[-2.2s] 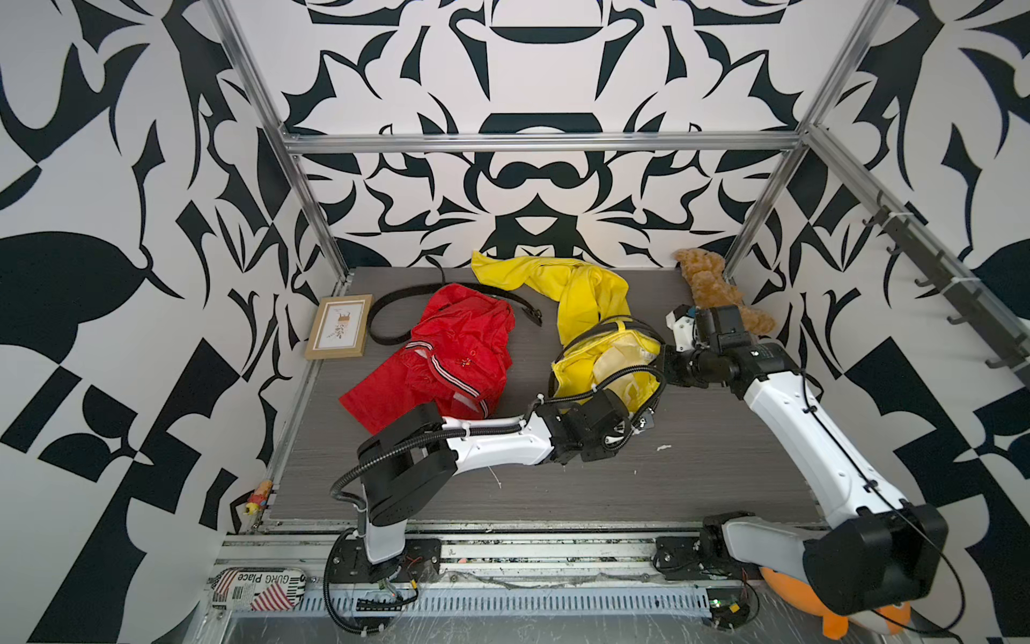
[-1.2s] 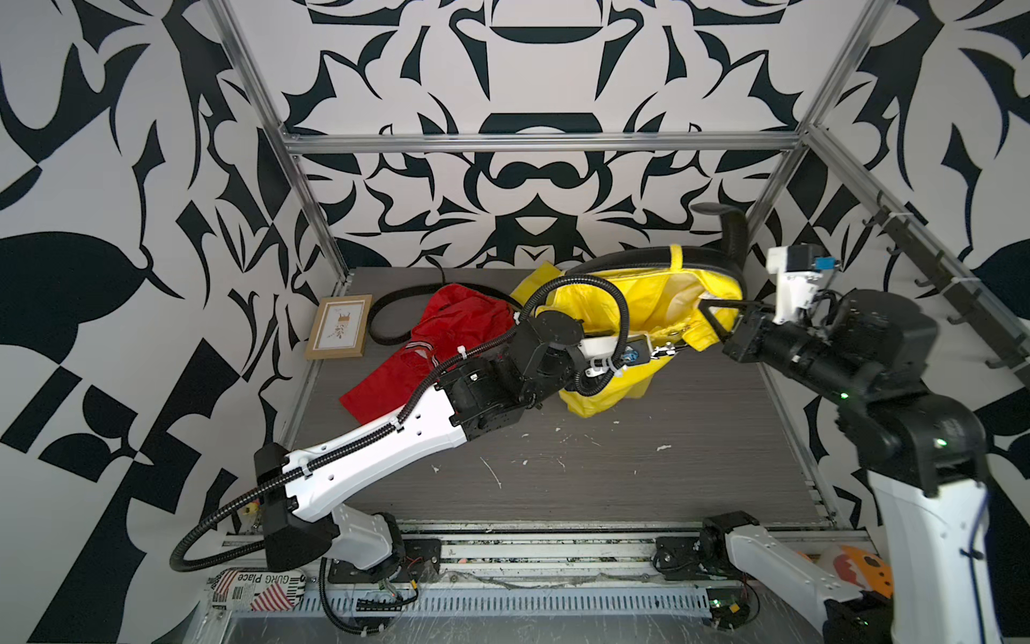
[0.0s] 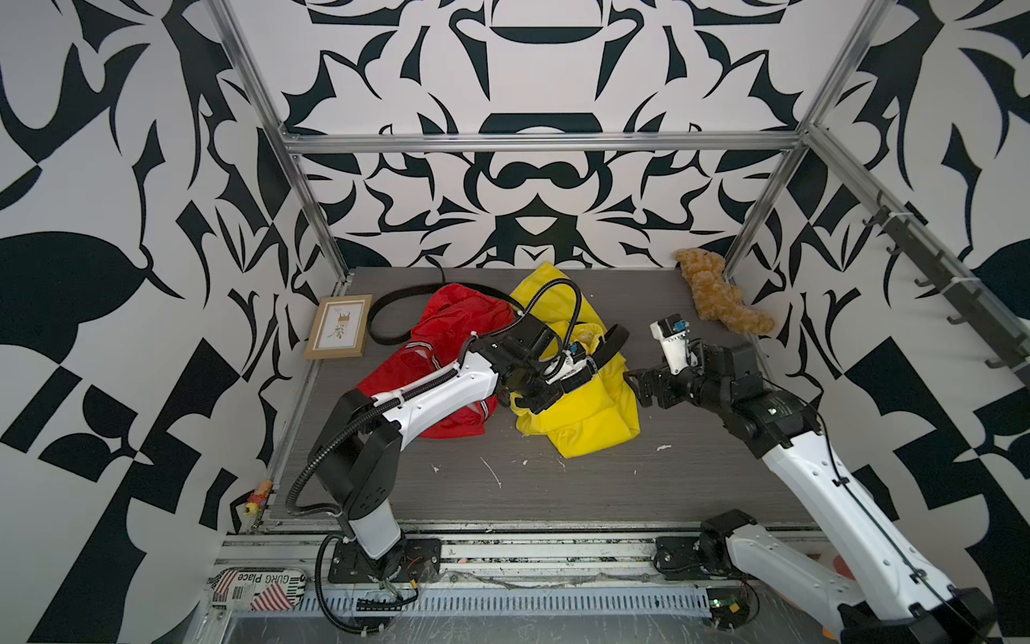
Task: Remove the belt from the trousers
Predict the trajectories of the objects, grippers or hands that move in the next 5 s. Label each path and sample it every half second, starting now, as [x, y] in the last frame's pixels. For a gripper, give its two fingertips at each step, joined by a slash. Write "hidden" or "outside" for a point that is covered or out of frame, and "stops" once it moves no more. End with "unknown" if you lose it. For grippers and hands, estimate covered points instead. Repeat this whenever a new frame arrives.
robot's left gripper: [556, 394]/[557, 396] [536, 367]/[556, 395] [536, 371]/[565, 402] [537, 361]/[563, 381] [543, 352]/[567, 373] [547, 348]/[570, 369] [543, 345]/[566, 366] [531, 345]/[558, 368] [524, 313]/[556, 341] [547, 335]/[571, 373] [568, 339]/[584, 366]
robot's right gripper: [623, 376]/[658, 361] [598, 387]/[626, 367] [593, 405]/[620, 398] [600, 442]/[627, 443] [590, 383]/[620, 363] [587, 386]/[596, 352] [582, 375]/[586, 346] [582, 370]/[582, 355] [598, 378]/[599, 360] [602, 383]/[604, 364] [605, 379]/[609, 362]

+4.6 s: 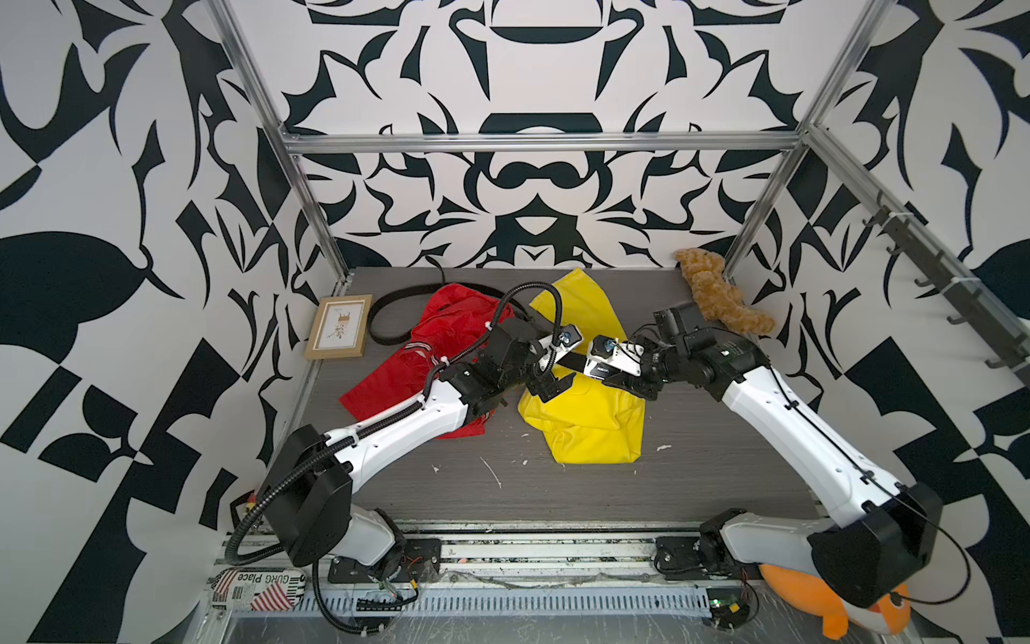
yellow trousers: [586, 375] [587, 377] [589, 388] [579, 395] stops
black belt: [584, 367] [593, 357] [610, 343] [589, 383] [580, 381] [579, 386] [577, 385] [576, 380] [573, 380] [571, 383] [568, 391]
robot's left gripper: [550, 334]/[574, 373] [573, 343]/[580, 354] [567, 322]/[568, 323] [550, 385]/[551, 386] [544, 395]/[545, 395] [536, 396]/[537, 396] [535, 395]/[536, 396] [532, 391]/[532, 391] [537, 389]/[537, 389] [533, 382]/[539, 389] [524, 384]/[545, 403]
robot's right gripper: [602, 382]/[605, 364] [607, 376]/[611, 359] [602, 337]/[607, 320] [592, 390]/[605, 372] [595, 390]/[614, 366] [579, 394]/[588, 382] [588, 398]/[608, 377] [597, 388]/[618, 360] [576, 386]/[585, 362] [577, 397]/[584, 381] [582, 405]/[589, 389]

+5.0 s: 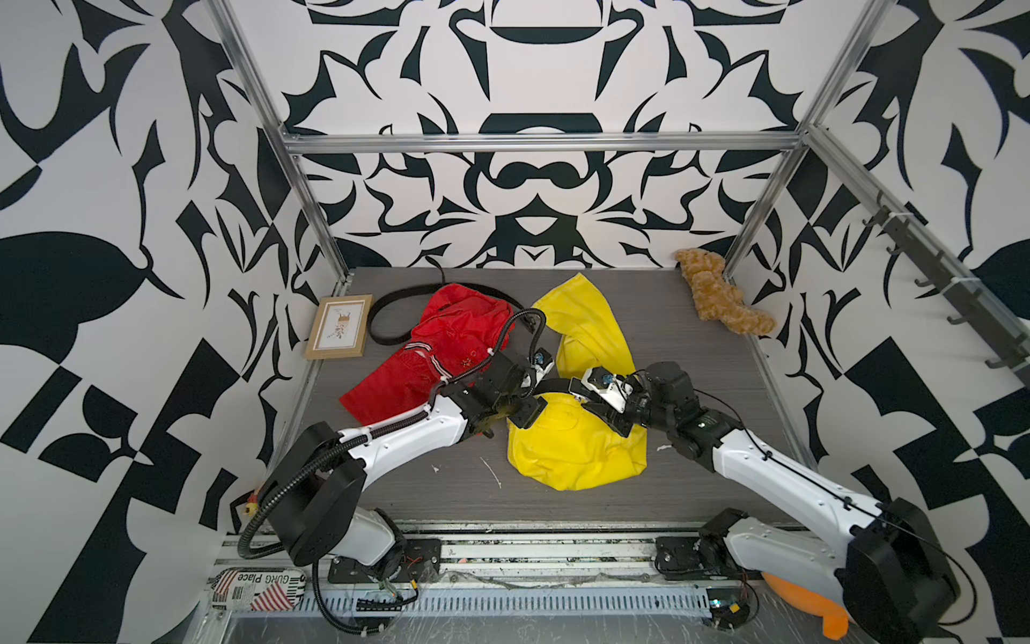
robot's left gripper: [524, 384]/[545, 403] [535, 363]/[551, 377] [534, 350]/[558, 372] [553, 370]/[554, 371] [544, 377]/[545, 378] stops
robot's right gripper: [582, 405]/[589, 389] [587, 404]/[595, 390] [587, 405]/[595, 391] [587, 402]/[595, 389] [588, 414]/[610, 381] [573, 414]/[591, 374] [568, 400]/[577, 376] [570, 398]/[576, 380] [579, 396]/[586, 379] stops

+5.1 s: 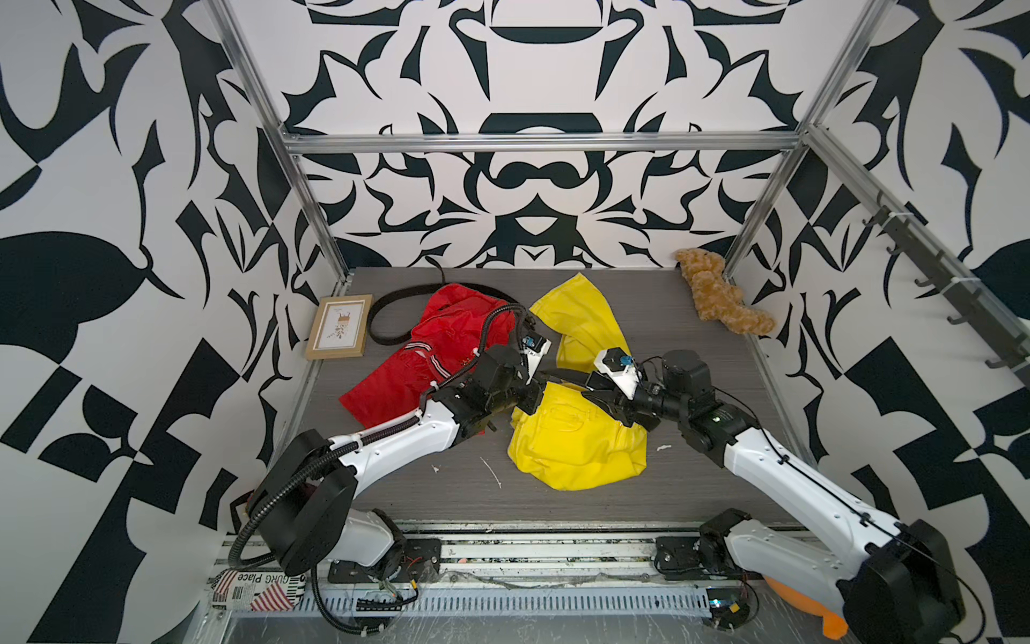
robot's left gripper: [541, 374]/[543, 375] [528, 372]/[550, 394] [561, 359]/[573, 376] [572, 366]/[573, 367] [566, 375]/[566, 376] [562, 377]/[562, 378] [558, 377]/[559, 378] [538, 366]/[539, 367] [527, 365]/[528, 365] [525, 351]/[549, 374] [565, 348]/[573, 361]

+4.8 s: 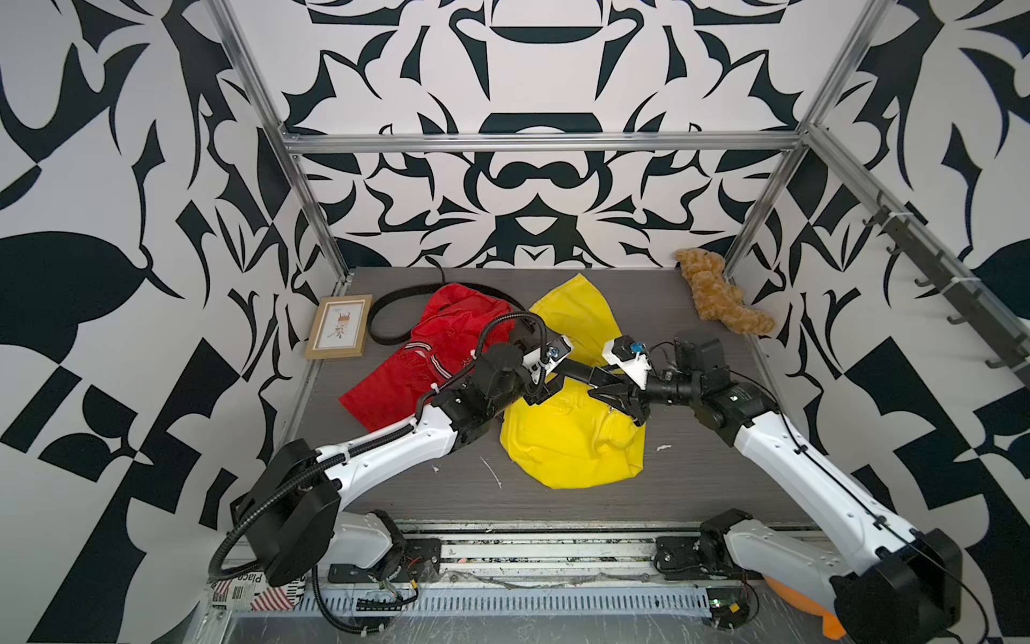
robot's left gripper: [544, 341]/[565, 368] [567, 350]/[568, 351] [549, 354]/[550, 355] [527, 357]/[528, 358] [531, 363]/[531, 364] [530, 363]/[531, 363] [524, 364]/[525, 365] [527, 357]/[527, 357] [522, 362]/[537, 373] [538, 350]/[555, 370] [552, 362]/[554, 366]
robot's right gripper: [588, 393]/[593, 376] [588, 388]/[593, 372] [581, 384]/[585, 367] [575, 397]/[588, 366] [560, 391]/[573, 357] [552, 386]/[560, 362] [562, 382]/[568, 363] [569, 377]/[575, 358] [572, 382]/[578, 366] [569, 390]/[573, 373] [568, 388]/[570, 372]

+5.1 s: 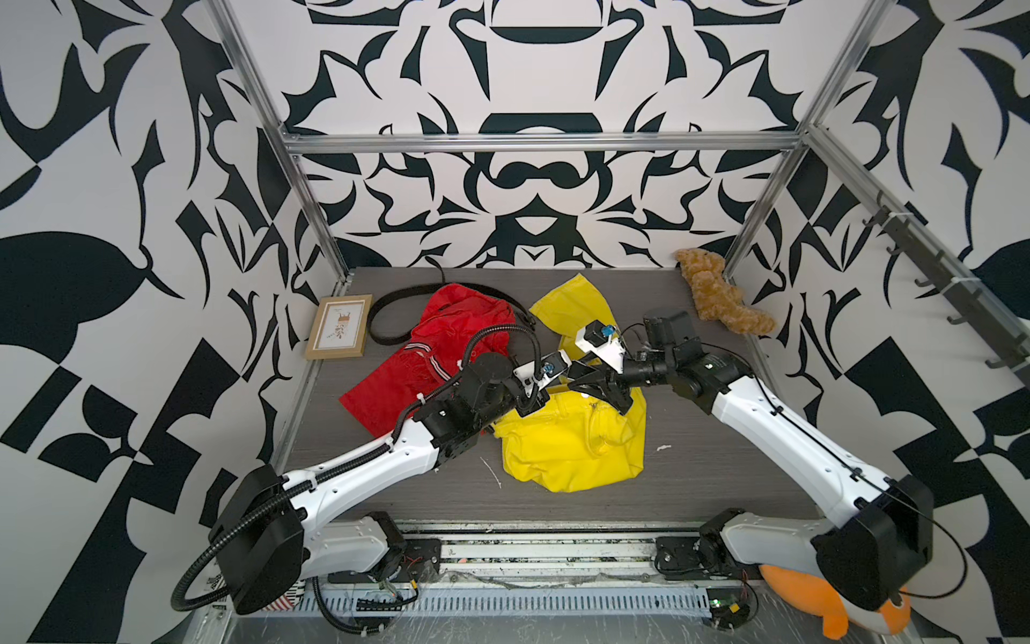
yellow trousers: [573, 398] [573, 398] [573, 398] [573, 398] [574, 398] [577, 397] [581, 395] [589, 392] [599, 389] stops
black belt: [560, 378] [557, 380] [555, 380] [553, 381] [542, 378] [518, 377] [517, 382] [549, 378] [580, 373] stops
robot's left gripper: [554, 365]/[554, 366] [549, 373]/[550, 374] [546, 375]/[547, 376] [543, 378]/[544, 379] [528, 365]/[529, 366] [431, 365]/[433, 365] [469, 334]/[509, 341] [576, 386]/[602, 402] [615, 386]/[622, 390] [581, 385]/[609, 402] [619, 331]/[648, 353]
robot's right gripper: [568, 386]/[571, 370] [563, 406]/[571, 374] [558, 399]/[567, 369] [556, 391]/[562, 371] [585, 377]/[592, 361] [607, 376]/[616, 361] [613, 355]/[625, 342] [618, 338]/[632, 328] [635, 325]/[651, 314] [641, 294]/[658, 284] [610, 301]/[625, 291]

